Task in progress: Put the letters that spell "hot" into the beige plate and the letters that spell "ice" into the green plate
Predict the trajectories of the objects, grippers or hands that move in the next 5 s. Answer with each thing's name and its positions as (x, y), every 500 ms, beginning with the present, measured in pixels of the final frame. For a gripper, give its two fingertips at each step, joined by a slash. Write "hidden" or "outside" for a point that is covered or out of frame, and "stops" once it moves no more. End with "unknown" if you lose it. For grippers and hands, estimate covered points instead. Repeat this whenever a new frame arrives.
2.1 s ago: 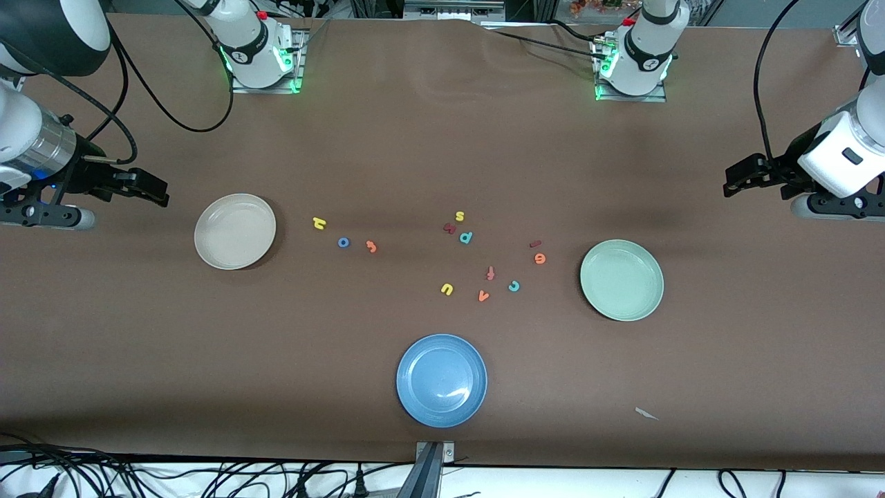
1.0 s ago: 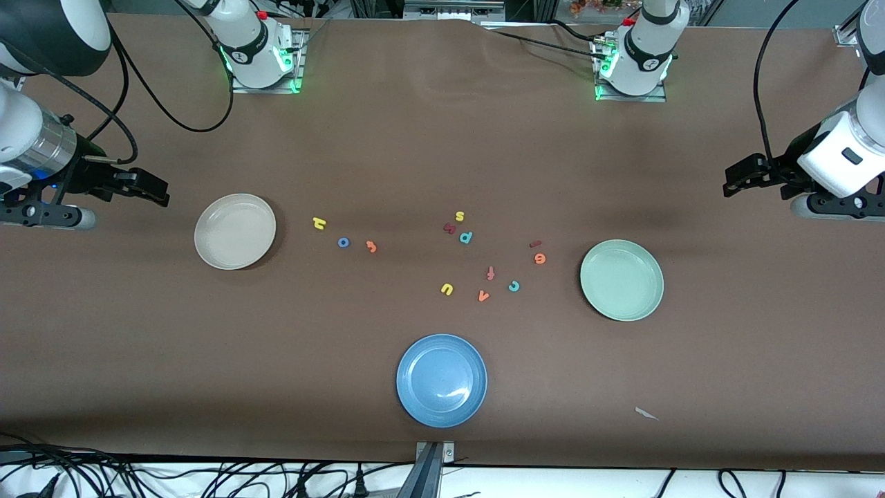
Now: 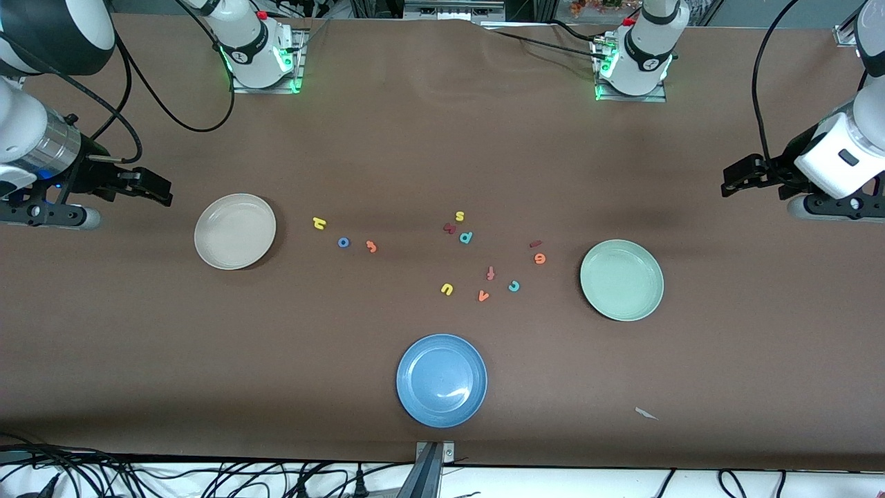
robot's left gripper: (724, 191)/(777, 194) (683, 205)/(730, 210) (608, 238)/(652, 249) (548, 264)/(585, 274) (523, 262)/(552, 266) (520, 258)/(547, 262) (525, 255)/(545, 258) (530, 257)/(541, 259) (564, 263)/(575, 265) (599, 273)/(612, 276) (572, 264)/(608, 275)
robot's right gripper: (117, 197)/(168, 201) (131, 194)/(182, 197) (219, 212)/(264, 212) (268, 228)/(306, 229) (291, 234)/(326, 223) (296, 229)/(328, 213) (307, 228)/(335, 209) (314, 226)/(331, 215) (315, 226)/(329, 216) stops

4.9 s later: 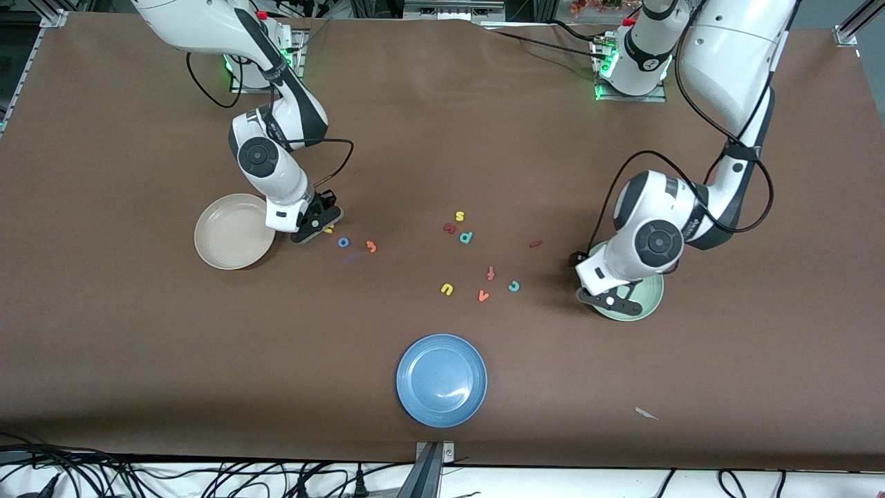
yellow letter h: (328, 228) (327, 229) (325, 231) (321, 235) (290, 242) (226, 236) (216, 230) (221, 230) hidden (221, 230) (221, 230)
dark red letter i: (535, 243) hidden hidden hidden hidden hidden hidden hidden hidden (615, 275) (615, 275)
robot's left gripper: (577, 266)/(612, 277) (532, 239)/(561, 258) (531, 231)/(552, 251) (534, 236)/(549, 252) (533, 237)/(544, 248) (530, 238)/(537, 246) (533, 242)/(536, 245) (579, 254)/(582, 257) (605, 260)/(615, 270) (564, 250)/(595, 273) (519, 258)/(554, 278)
robot's right gripper: (319, 223)/(324, 220) (317, 226)/(326, 220) (319, 225)/(324, 221) (320, 224)/(323, 223) (290, 235)/(293, 234) (215, 226)/(218, 226) (216, 220)/(219, 220) (209, 229)/(237, 230) (278, 231)/(305, 238) (320, 238)/(345, 246) (331, 237)/(356, 244)

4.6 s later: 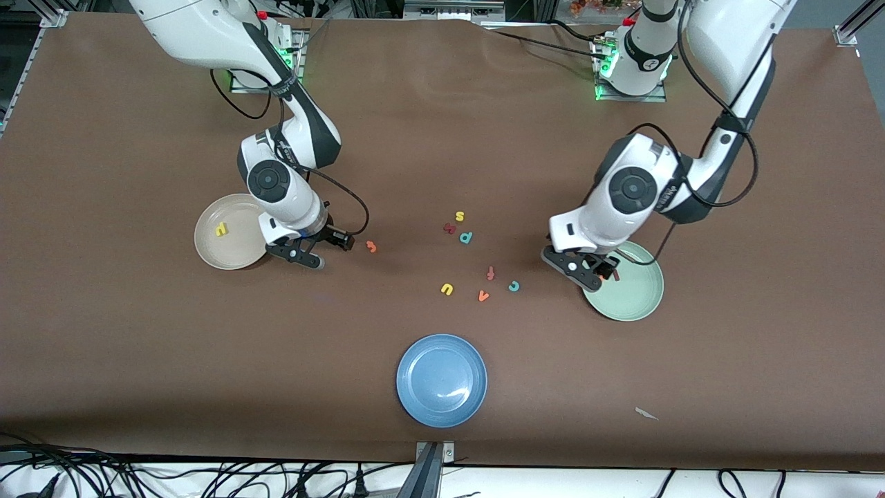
blue letter o: hidden hidden hidden hidden (340, 245) hidden hidden hidden (238, 231) hidden hidden
robot's left gripper: (557, 249)/(590, 272) (514, 262)/(549, 282) (506, 270)/(531, 288) (510, 273)/(531, 288) (509, 278)/(527, 292) (510, 281)/(523, 291) (513, 291)/(521, 296) (557, 294)/(565, 299) (612, 284)/(621, 289) (604, 281)/(621, 291) (611, 276)/(650, 295)
robot's right gripper: (321, 238)/(346, 247) (333, 236)/(357, 243) (330, 239)/(354, 244) (337, 241)/(349, 244) (338, 242)/(348, 244) (311, 243)/(322, 246) (246, 236)/(258, 238) (230, 230)/(241, 230) (223, 228)/(247, 228) (255, 243)/(294, 238) (323, 238)/(358, 226)

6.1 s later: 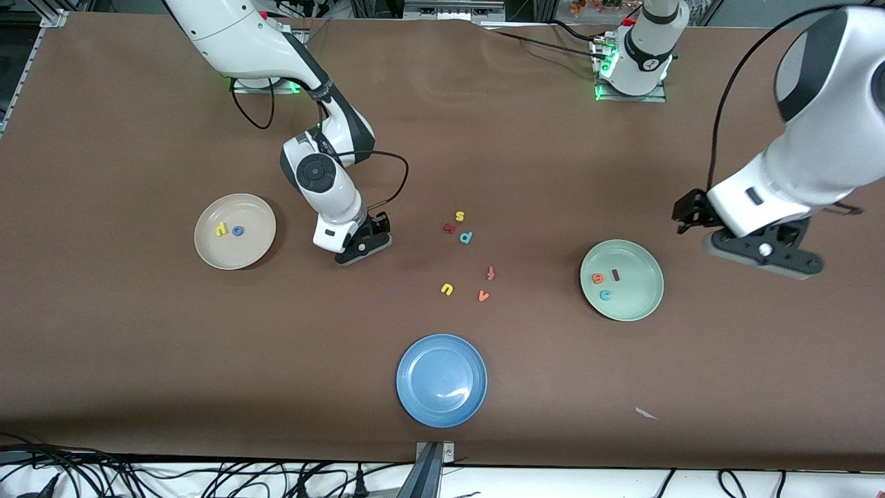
robot's left gripper: (682, 229)/(738, 244) (719, 194)/(779, 205) (725, 173)/(785, 183) (725, 166)/(784, 176) (710, 163)/(765, 172) (714, 162)/(770, 170) (718, 160)/(775, 168) (721, 155)/(778, 163) (719, 150)/(775, 158) stops
robot's right gripper: (359, 249)/(381, 239) (362, 249)/(376, 243) (363, 249)/(376, 243) (365, 250)/(376, 245) (367, 250)/(374, 247) (333, 257)/(341, 255) (258, 242)/(266, 241) (244, 226)/(251, 225) (233, 228)/(259, 228) (177, 224)/(219, 226) (127, 211)/(177, 214)

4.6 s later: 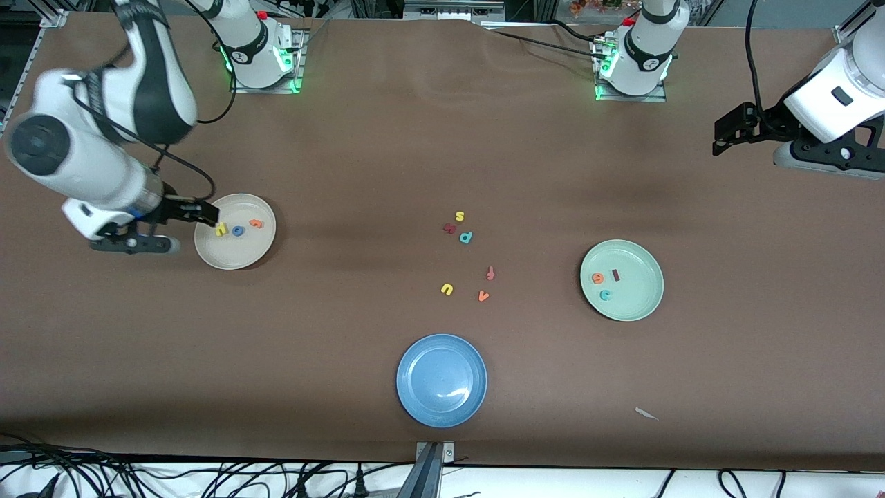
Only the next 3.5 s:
robot's left gripper: (716, 150)/(772, 158) (714, 152)/(770, 161) (717, 153)/(773, 161) (718, 153)/(773, 161) (714, 154)/(769, 161) (716, 156)/(770, 164) (709, 164)/(762, 172) (699, 176)/(751, 184)
robot's right gripper: (168, 221)/(212, 223) (123, 210)/(173, 214) (100, 212)/(150, 218) (84, 208)/(135, 213) (76, 201)/(128, 207) (77, 201)/(130, 207) (76, 200)/(129, 205) (88, 205)/(139, 210)

